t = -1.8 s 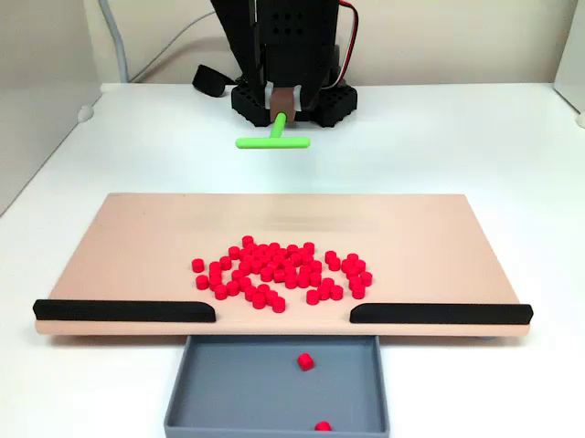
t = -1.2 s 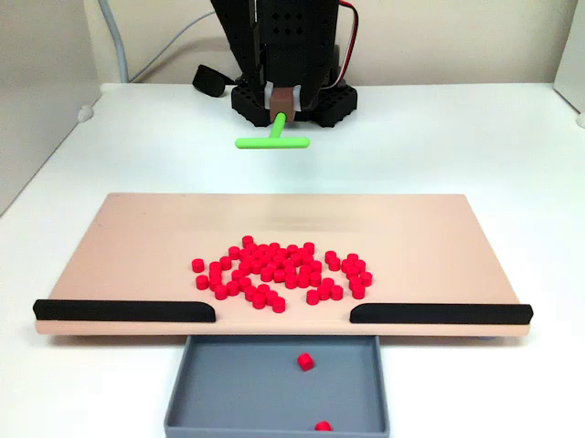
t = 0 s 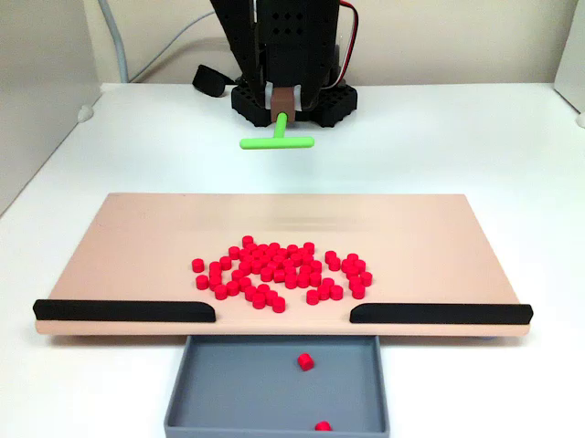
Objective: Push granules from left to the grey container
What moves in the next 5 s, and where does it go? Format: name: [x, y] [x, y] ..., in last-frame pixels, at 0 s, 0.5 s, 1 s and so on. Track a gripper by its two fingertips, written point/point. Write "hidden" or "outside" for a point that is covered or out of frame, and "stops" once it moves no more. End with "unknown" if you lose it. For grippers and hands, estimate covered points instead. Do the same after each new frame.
green T-shaped pusher with brown handle: [280, 123] [276, 127] [296, 126] [348, 119] [378, 131] [386, 170] [413, 205] [434, 230] [433, 250] [423, 266] [413, 275]
gripper: [269, 101]/[287, 101] [263, 105]/[280, 106] [289, 105]/[305, 107] [341, 95]/[357, 97] [384, 106]/[399, 110] [408, 143]/[421, 150] [455, 175]/[466, 183] [477, 205]/[486, 213] [476, 229]/[485, 240] [462, 245]/[468, 256] [459, 256]/[465, 267]

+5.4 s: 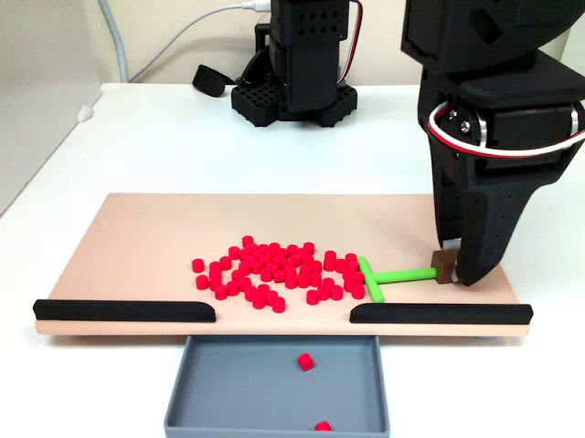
green T-shaped pusher with brown handle: [405, 276] [393, 276] [385, 277] [381, 279] [377, 281] [373, 283] [370, 284] [368, 285] [367, 286] [364, 287] [359, 288]
gripper: [450, 259]/[456, 270] [440, 260]/[444, 270] [433, 261]/[438, 273] [425, 262]/[431, 273] [420, 262]/[426, 274] [416, 263]/[423, 274] [411, 264]/[417, 274] [410, 264]/[417, 275] [406, 264]/[414, 276] [405, 265]/[413, 276] [401, 265]/[409, 277]

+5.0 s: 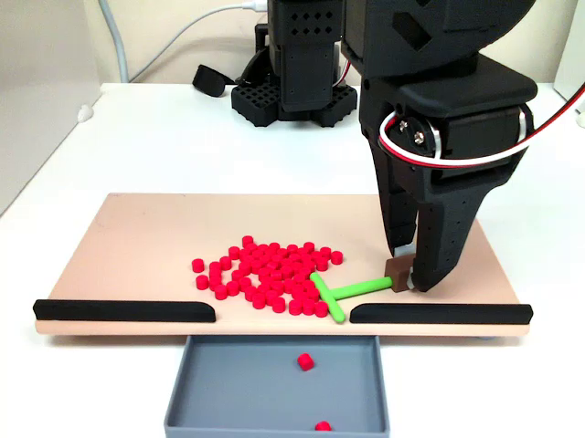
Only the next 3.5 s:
green T-shaped pusher with brown handle: [359, 288] [359, 288] [361, 278] [351, 184] [314, 113] [296, 98] [290, 102] [286, 107]
gripper: [401, 265]/[409, 278] [401, 265]/[408, 277] [403, 259]/[411, 269] [408, 169]/[421, 176] [305, 85]/[322, 88] [284, 77]/[301, 77] [274, 82]/[290, 83] [273, 85]/[290, 86]

